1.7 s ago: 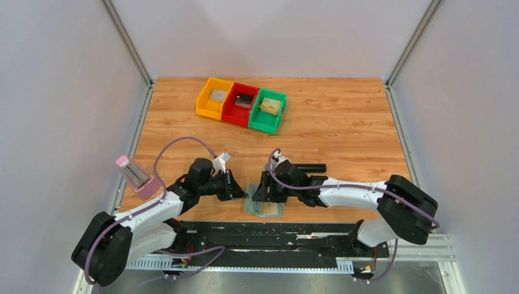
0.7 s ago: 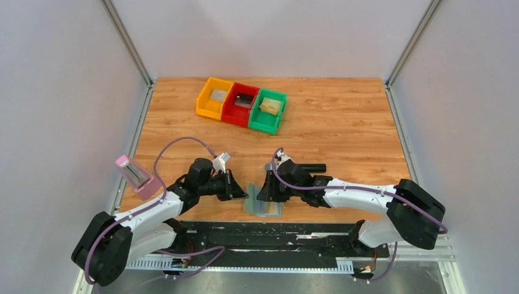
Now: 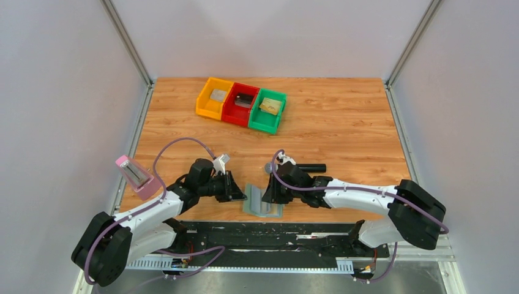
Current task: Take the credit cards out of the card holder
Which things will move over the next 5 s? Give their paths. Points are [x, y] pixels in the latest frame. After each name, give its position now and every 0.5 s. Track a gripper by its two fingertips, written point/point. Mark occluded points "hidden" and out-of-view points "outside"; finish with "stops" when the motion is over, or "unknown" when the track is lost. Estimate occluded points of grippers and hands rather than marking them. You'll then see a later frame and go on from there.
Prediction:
robot's right gripper: [263, 199]/[267, 199] [264, 198]/[266, 198] [264, 198]/[266, 198] [263, 197]/[266, 197] [266, 196]/[271, 197] [266, 196]/[270, 196] [262, 196]/[264, 196] [257, 198]/[260, 198] stops

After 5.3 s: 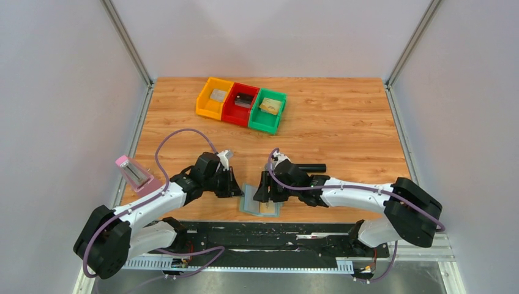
gold credit card: [268, 203] [268, 203] [268, 202] [262, 201] [256, 200] stops
robot's right gripper: [255, 198]/[264, 197] [249, 196]/[260, 195] [249, 197]/[258, 197] [259, 195]/[268, 195] [275, 194]/[283, 194] [263, 198]/[268, 198] [258, 201]/[263, 201] [258, 201]/[262, 201] [259, 200]/[262, 200] [257, 200]/[260, 200] [263, 200]/[263, 200]

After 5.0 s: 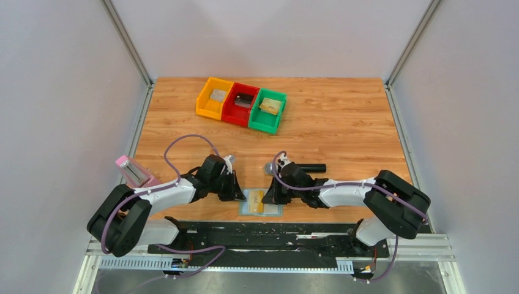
gold credit card: [256, 202] [256, 202] [256, 202] [256, 202] [256, 201] [256, 201] [256, 201] [264, 199] [268, 192] [269, 185] [267, 187]
robot's left gripper: [245, 199]/[245, 199] [244, 200]/[245, 200] [245, 200]/[245, 200] [247, 200]/[247, 200] [247, 200]/[248, 200] [247, 200]/[248, 200] [247, 200]/[248, 200] [247, 200]/[248, 200] [248, 192]/[255, 190] [257, 187]/[262, 185] [262, 184]/[263, 184]
robot's right gripper: [263, 200]/[263, 200] [267, 196]/[268, 196] [263, 200]/[266, 200] [258, 199]/[262, 200] [259, 198]/[263, 199] [259, 197]/[263, 198] [262, 198]/[262, 198] [269, 196]/[269, 196] [272, 188]/[272, 188] [276, 183]/[276, 183] [272, 183]/[272, 183]

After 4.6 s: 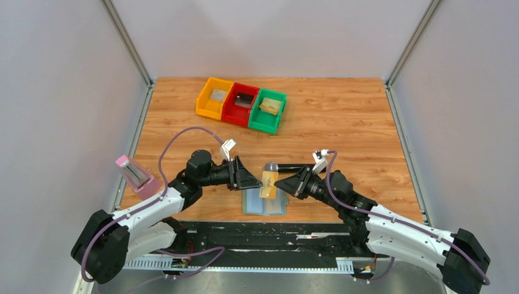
gold credit card: [268, 184] [266, 188] [265, 192] [264, 195] [263, 198] [265, 192] [270, 147] [271, 115] [270, 104] stops
robot's left gripper: [258, 185]/[262, 183] [263, 184]/[263, 184] [262, 191]/[262, 191] [261, 195]/[261, 195] [260, 196]/[260, 196] [256, 184]/[263, 185] [221, 159]/[240, 164] [213, 162]/[232, 168] stops
robot's right gripper: [275, 183]/[275, 183] [272, 185]/[273, 185] [281, 175]/[284, 173] [269, 181]/[271, 179] [267, 188]/[268, 187] [270, 185]/[270, 185] [279, 142]/[279, 142] [277, 103]/[277, 103] [278, 96]/[278, 96] stops

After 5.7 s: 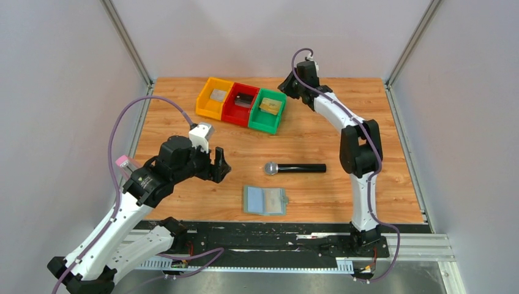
robot's left gripper: [212, 162]/[231, 168] [223, 180]/[240, 182] [239, 198]/[249, 197] [250, 195]/[250, 195] [252, 194]/[252, 194] [252, 194]/[252, 194] [252, 194]/[252, 194] [251, 195]/[251, 195] [251, 196]/[251, 196] [251, 196]/[251, 196] [243, 191]/[250, 190]
robot's right gripper: [281, 85]/[283, 87] [277, 127]/[282, 128] [279, 172]/[283, 173] [271, 182]/[278, 183] [258, 192]/[268, 193] [258, 194]/[265, 195] [261, 195]/[268, 196] [258, 194]/[269, 195] [255, 197]/[268, 198] stops

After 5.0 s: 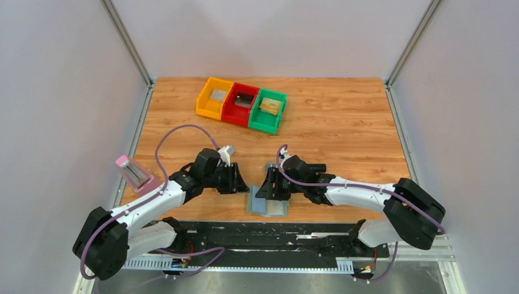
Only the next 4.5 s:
robot's left gripper: [243, 191]/[250, 190] [252, 187]/[255, 187] [262, 193]/[263, 193] [255, 202]/[257, 202] [255, 202]/[257, 202] [255, 202]/[257, 202] [255, 202]/[257, 202] [255, 202]/[257, 202] [251, 191]/[253, 190] [252, 190]/[255, 190]
robot's right gripper: [257, 196]/[264, 196] [263, 194]/[268, 195] [271, 196]/[277, 197] [274, 198]/[280, 198] [274, 199]/[281, 199] [273, 198]/[280, 199] [267, 198]/[274, 199] [263, 197]/[268, 198] [256, 202]/[262, 202] [250, 204]/[257, 204]

